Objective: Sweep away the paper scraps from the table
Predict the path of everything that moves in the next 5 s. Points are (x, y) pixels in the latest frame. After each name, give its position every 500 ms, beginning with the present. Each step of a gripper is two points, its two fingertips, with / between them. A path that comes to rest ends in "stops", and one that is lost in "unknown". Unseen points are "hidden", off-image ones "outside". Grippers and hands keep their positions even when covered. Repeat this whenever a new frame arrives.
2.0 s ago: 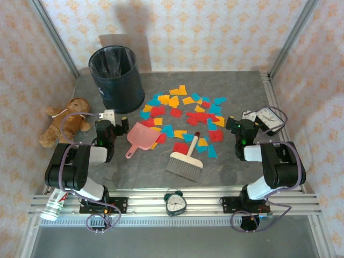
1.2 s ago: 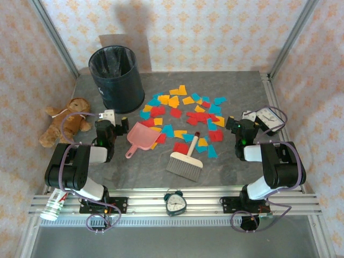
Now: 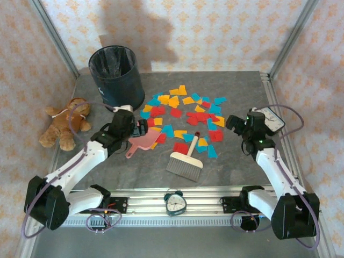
cream hand brush: (186, 161) (186, 161) (186, 161) (186, 161) (185, 161) (185, 153) (187, 149) (189, 148) (191, 148) (192, 147) (200, 140)
robot's left gripper: (125, 126)/(143, 123) (168, 132)/(182, 137) (184, 142)/(192, 147) (187, 147)/(193, 151) (190, 150)/(193, 152) (192, 140)/(195, 142) (193, 136)/(195, 138) (196, 135)/(198, 137) (199, 135)/(201, 137) (199, 134)/(201, 137) (183, 125)/(193, 134)
robot's right gripper: (232, 120)/(250, 127) (230, 127)/(248, 135) (232, 128)/(249, 137) (232, 129)/(249, 137) (231, 130)/(248, 138) (221, 125)/(232, 132) (210, 121)/(216, 126) (203, 124)/(207, 128) (199, 126)/(203, 128) (200, 126)/(202, 128) (210, 120)/(213, 122)

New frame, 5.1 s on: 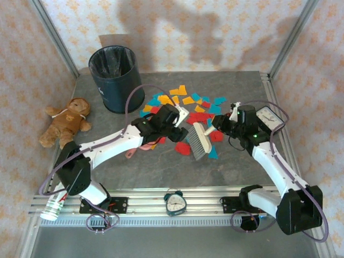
cream hand brush: (202, 138) (209, 139) (210, 140) (211, 140) (211, 140) (213, 140) (216, 141) (219, 141) (220, 141) (219, 141) (215, 140)
pink dustpan: (142, 138) (142, 138) (142, 138) (142, 138) (141, 137) (148, 137) (161, 139) (174, 140) (177, 141) stops
robot's left gripper: (174, 122)/(185, 131) (139, 129)/(152, 134) (125, 140)/(137, 144) (127, 148)/(135, 151) (130, 151)/(134, 153) (140, 143)/(144, 145) (159, 145)/(162, 149) (160, 146)/(165, 152) (160, 146)/(165, 152) (159, 147)/(164, 153) (160, 148)/(163, 151)
robot's right gripper: (213, 120)/(216, 122) (219, 121)/(222, 122) (220, 122)/(223, 123) (220, 121)/(224, 123) (221, 122)/(224, 123) (223, 121)/(227, 122) (230, 123)/(234, 124) (230, 123)/(234, 124) (230, 123)/(234, 125) (229, 123)/(233, 125) (226, 122)/(229, 123)

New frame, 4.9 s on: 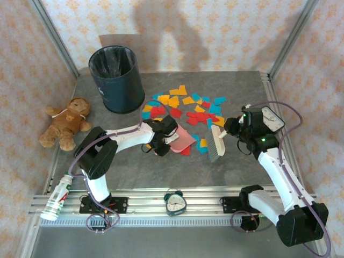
cream hand brush: (218, 141) (206, 137) (208, 137) (217, 136) (233, 136) (234, 139) (225, 140) (216, 143) (218, 141) (224, 141) (220, 143)
pink dustpan: (178, 140) (177, 135) (179, 144) (184, 152) (187, 153) (188, 153) (190, 152) stops
blue paper scrap: (212, 153) (212, 153) (213, 153) (214, 153) (214, 153) (214, 153) (213, 152) (205, 152) hidden (211, 154) (207, 154)
red paper scrap: hidden (216, 135) (216, 135) hidden (216, 135) (216, 135) (209, 134) (203, 133) (202, 131) stops
blue paper scrap: (193, 138) hidden (194, 138) (199, 135) (200, 135) (200, 135) (199, 134) hidden hidden hidden hidden
robot's left gripper: (161, 149)/(163, 152) (158, 146)/(161, 149) (158, 150)/(160, 154) (163, 153)/(164, 157) (167, 154)/(168, 158) (168, 155)/(169, 159) (171, 155)/(172, 158) (172, 155)/(174, 159) stops
robot's right gripper: (228, 123)/(231, 124) (216, 118)/(219, 120) (218, 120)/(221, 121) (226, 118)/(230, 120) (238, 120)/(243, 121) (237, 123)/(242, 123) (228, 123)/(232, 123) (219, 124)/(223, 125) (224, 120)/(228, 121) (231, 124)/(235, 125) (223, 125)/(228, 126)

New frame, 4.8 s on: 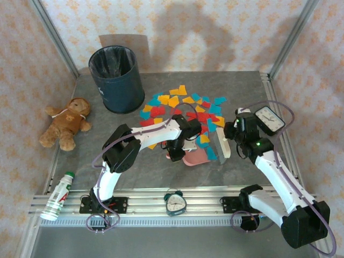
cream hand brush: (224, 142) (214, 145) (217, 139) (221, 133) (222, 130) (217, 131) (217, 134) (218, 136) (227, 138) (220, 139) (214, 139)
pink dustpan: (192, 153) (193, 152) (190, 150) (187, 148) (186, 147) (186, 147) (188, 147) (189, 147) (191, 149) (193, 148) (194, 149)
blue paper scrap: (211, 154) (203, 154) (199, 152) (195, 150) (193, 149) (193, 149) (194, 149) (195, 149) (197, 152) (200, 150) (200, 152)
blue paper scrap: (202, 142) (196, 145) (192, 144) (188, 142) (186, 141) (186, 142) (186, 143) (186, 144) (188, 146) (190, 145) (191, 145)
yellow paper scrap: (204, 139) (198, 140) (195, 137) (193, 134) (193, 133) (193, 134) (192, 135) (192, 137) (192, 143) hidden (195, 146)
red paper scrap: (203, 130) (202, 130) (202, 130) (202, 130) (202, 130) (201, 132) (198, 137) (196, 142) (198, 145) (197, 144) (195, 148)
blue paper scrap: (212, 125) (212, 125) (212, 125) (212, 125) (212, 125) hidden hidden (207, 143) (209, 143) (206, 146) (200, 152)
yellow paper scrap: (219, 121) (219, 121) (219, 121) (219, 121) hidden (220, 124) hidden hidden (218, 141) (210, 143) (202, 147)
red paper scrap: (213, 118) (213, 118) (213, 118) (213, 118) (213, 118) (212, 118) hidden hidden (213, 136) (205, 139) (197, 147)
robot's left gripper: (172, 156)/(174, 159) (174, 155)/(176, 158) (173, 155)/(174, 159) (167, 153)/(169, 156) (167, 152)/(169, 155) (168, 152)/(170, 155) (170, 151)/(171, 154) (170, 152)/(172, 155) (172, 154)/(173, 157) (174, 152)/(176, 155) (176, 153)/(178, 156)
robot's right gripper: (228, 126)/(232, 126) (219, 127)/(223, 127) (222, 118)/(226, 119) (228, 116)/(232, 116) (222, 111)/(227, 112) (215, 113)/(219, 113) (211, 123)/(215, 122) (223, 117)/(227, 117) (232, 121)/(236, 122) (219, 122)/(224, 122) (214, 122)/(218, 122)

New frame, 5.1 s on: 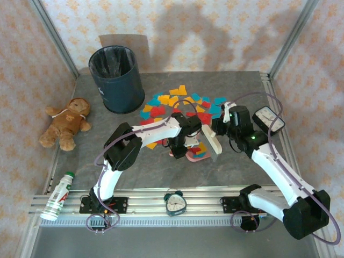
cream hand brush: (213, 139) (226, 133) (232, 131) (231, 132) (229, 133) (227, 134) stops
pink dustpan: (195, 149) (193, 144) (191, 131) (185, 105) (167, 75) (146, 57) (134, 51) (130, 51) (128, 51) (127, 52) (125, 49)
blue paper scrap: (200, 153) (200, 148) (197, 134) (192, 107) (176, 76) (156, 59) (142, 51) (135, 49) (131, 49) (127, 49) hidden
blue paper scrap: (191, 146) hidden (189, 117) (183, 98) (164, 68) (144, 52) hidden hidden hidden hidden hidden
yellow paper scrap: (195, 146) hidden (181, 124) (177, 108) (160, 82) hidden hidden hidden hidden hidden hidden
red paper scrap: (195, 149) (190, 147) (186, 136) (181, 111) (165, 82) (144, 65) (133, 59) hidden hidden hidden hidden
blue paper scrap: (199, 153) (197, 149) (195, 137) (190, 110) (174, 79) (154, 61) (141, 54) (135, 51) (131, 51) (127, 51) hidden
yellow paper scrap: (200, 148) (200, 142) (197, 128) (189, 101) (171, 71) (150, 56) (136, 53) (130, 53) (127, 54) (125, 55) hidden
red paper scrap: (196, 149) (195, 145) (191, 132) (185, 106) (168, 77) (146, 62) (134, 58) hidden hidden hidden hidden
robot's left gripper: (176, 153)/(178, 156) (174, 152)/(175, 156) (175, 143)/(177, 146) (171, 124)/(174, 126) (160, 95)/(163, 96) (142, 77)/(147, 77) (135, 72)/(138, 70) (135, 72)/(138, 70) (135, 74)/(137, 71) (137, 69)/(138, 65) (135, 61)/(135, 57)
robot's right gripper: (214, 121)/(218, 121) (229, 115)/(234, 116) (236, 117)/(241, 117) (233, 117)/(238, 118) (230, 118)/(235, 119) (229, 119)/(233, 119) stops

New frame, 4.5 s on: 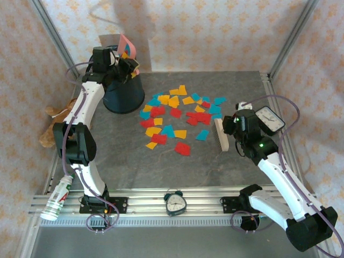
cream hand brush: (225, 134) (225, 134) (225, 134) (225, 134) (225, 134) (223, 133) (202, 129) (191, 131) (181, 134) (197, 134) (210, 134)
pink dustpan: (127, 52) (125, 49) (123, 46) (121, 44) (118, 42) (116, 42) (119, 61) (132, 78) (146, 96) (159, 109) (168, 123)
blue paper scrap: (202, 135) (202, 135) (202, 135) (202, 135) (202, 135) (202, 135) hidden hidden (202, 135) (213, 136) (223, 137)
red paper scrap: (183, 149) (183, 149) (183, 149) (183, 149) (183, 149) (183, 149) (183, 149) (183, 149) (183, 149) (202, 150) (216, 150)
yellow paper scrap: (180, 134) (180, 134) (180, 134) (180, 134) (180, 134) (180, 134) (180, 134) hidden hidden hidden (215, 137)
blue paper scrap: (168, 131) (168, 131) (168, 131) (168, 131) (168, 131) (168, 131) (168, 131) (168, 131) (168, 131) (187, 132) hidden
red paper scrap: (159, 139) (159, 139) (159, 139) (159, 139) (159, 139) (159, 139) (159, 139) (159, 139) (159, 139) (178, 138) (195, 138)
robot's left gripper: (137, 69)/(138, 65) (135, 61)/(135, 57) (136, 57)/(135, 53) (135, 53)/(133, 50) (133, 51)/(130, 47) (131, 56)/(130, 52) (128, 84)/(131, 81) (134, 113)/(138, 113) (138, 120)/(142, 121) (148, 129)/(151, 131) (150, 138)/(153, 140)
robot's right gripper: (227, 118)/(232, 119) (227, 118)/(232, 119) (227, 118)/(232, 119) (227, 118)/(232, 119) (227, 118)/(232, 119) (226, 117)/(230, 118) (212, 111)/(216, 112) (190, 112)/(193, 113) (186, 115)/(189, 116) (205, 116)/(208, 117) (215, 116)/(219, 117)

